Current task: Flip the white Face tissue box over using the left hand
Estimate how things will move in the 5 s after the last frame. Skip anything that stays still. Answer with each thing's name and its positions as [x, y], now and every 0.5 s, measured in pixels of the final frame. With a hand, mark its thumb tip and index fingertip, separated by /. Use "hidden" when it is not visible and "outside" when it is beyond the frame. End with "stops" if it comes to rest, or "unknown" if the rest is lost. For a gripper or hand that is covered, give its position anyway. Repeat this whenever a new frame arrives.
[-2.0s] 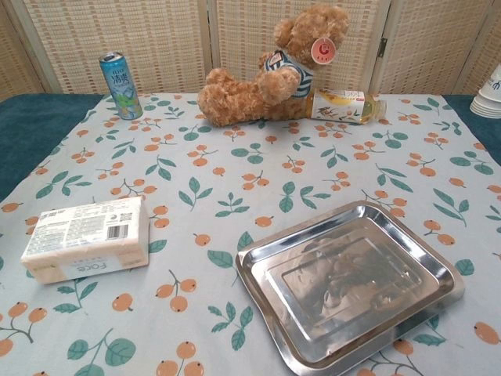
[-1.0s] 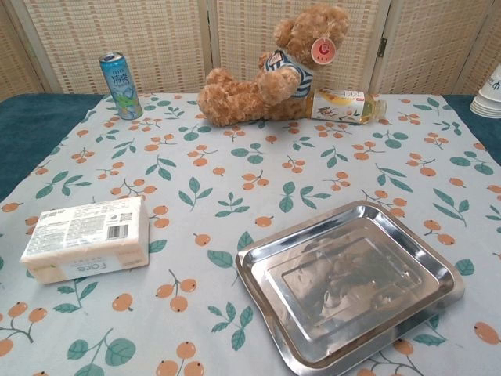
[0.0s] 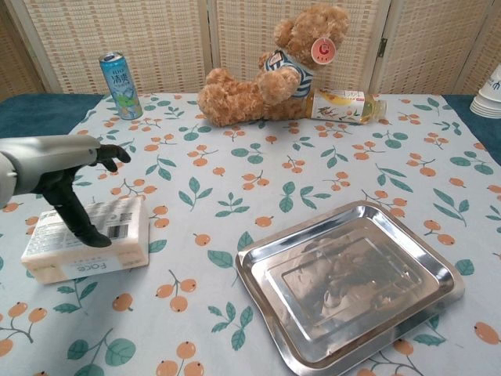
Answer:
white Face tissue pack: [88, 239] [88, 239] [88, 239] [86, 245] [111, 210] [145, 123] [146, 117] [151, 158] [149, 168] [140, 174] [139, 175]
left robot hand: [108, 243]/[128, 160] [121, 249]/[136, 171] [113, 258]/[128, 183] [110, 264]/[124, 200] [134, 225]/[139, 165] [159, 125]/[140, 76] [154, 118]/[125, 75] [159, 158]/[132, 121] [156, 166]/[130, 132] [146, 176]/[117, 140] [150, 183]/[115, 127]

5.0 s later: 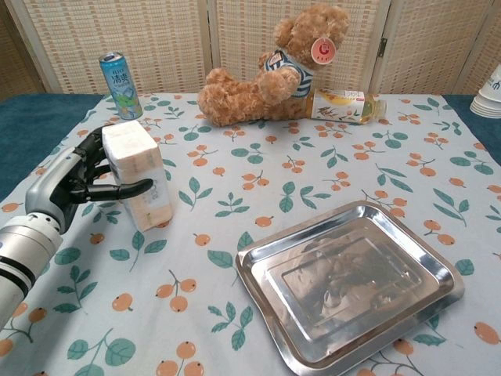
left robot hand: [150, 183]/[115, 127] [135, 159]/[97, 101] [120, 106]/[77, 37] [107, 82]/[85, 1] [116, 119]/[134, 50] [133, 142]/[160, 82] [130, 154]/[146, 95] [131, 154]/[141, 96] [132, 162]/[140, 103] [132, 168]/[139, 110] [139, 174]/[144, 117]

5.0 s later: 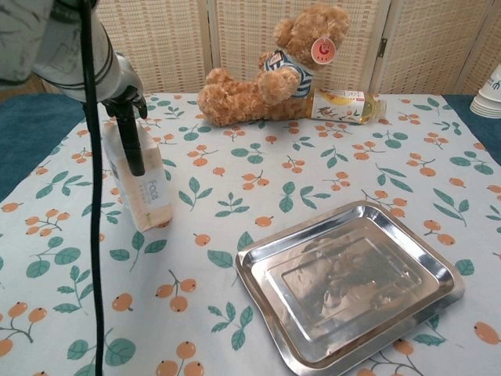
white Face tissue pack: [139, 175] [139, 175] [138, 174] [146, 164] [189, 105] [210, 33] [177, 89] [167, 144] [169, 175] [164, 188] [161, 193]
left robot hand: [139, 174]/[144, 117] [137, 175]/[142, 117] [134, 174]/[140, 118] [140, 164]/[145, 112] [178, 107]/[169, 59] [186, 42]/[161, 10] [156, 109]/[134, 61] [147, 165]/[127, 114] [149, 193]/[130, 146] [149, 203]/[127, 149] [127, 160]/[100, 96]

